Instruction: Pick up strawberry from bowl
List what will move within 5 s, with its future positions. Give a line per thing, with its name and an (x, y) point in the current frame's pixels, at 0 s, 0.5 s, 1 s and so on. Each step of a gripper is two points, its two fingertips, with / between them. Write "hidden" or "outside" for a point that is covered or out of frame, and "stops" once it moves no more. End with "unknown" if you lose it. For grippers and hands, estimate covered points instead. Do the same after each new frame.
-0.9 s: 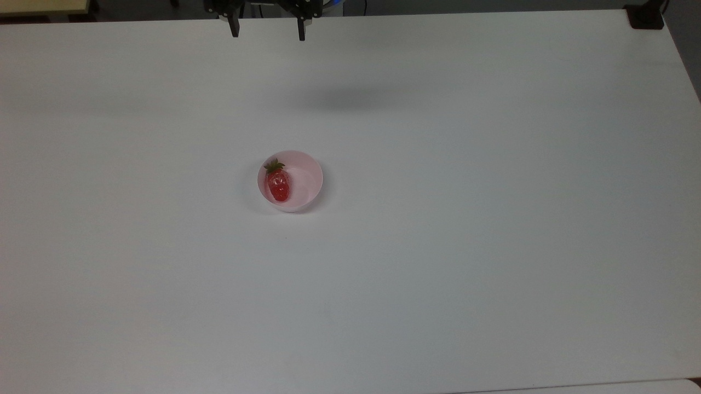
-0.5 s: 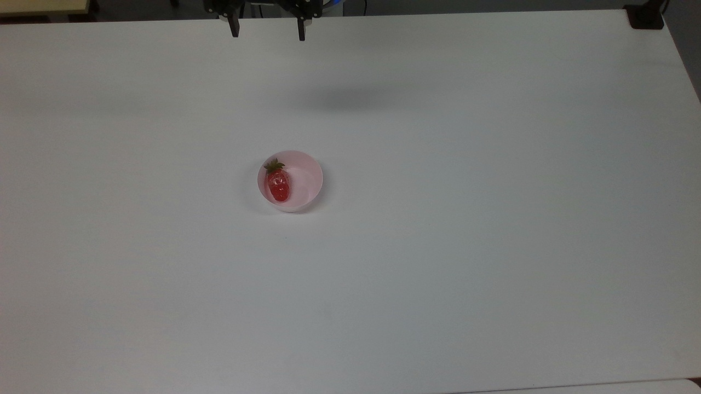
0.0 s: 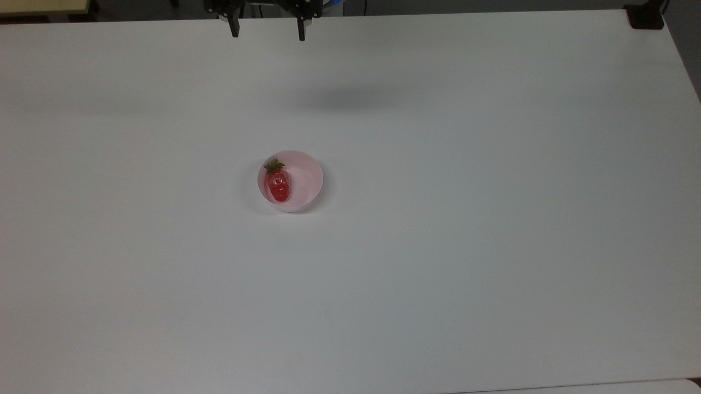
red strawberry: (278, 182) (278, 182) (278, 182) (278, 182) (287, 177) (292, 177) (281, 168) (229, 164) (209, 192) (204, 205) (195, 205)
gripper: (240, 35)/(299, 38) (223, 64)/(280, 56) (234, 143)/(284, 132) (262, 182)/(307, 168) (276, 191)/(315, 177) (285, 190)/(303, 183) (273, 180)/(292, 174) (222, 171)/(243, 166) (202, 204)/(222, 200) (188, 210)/(219, 205) (164, 164)/(220, 166)

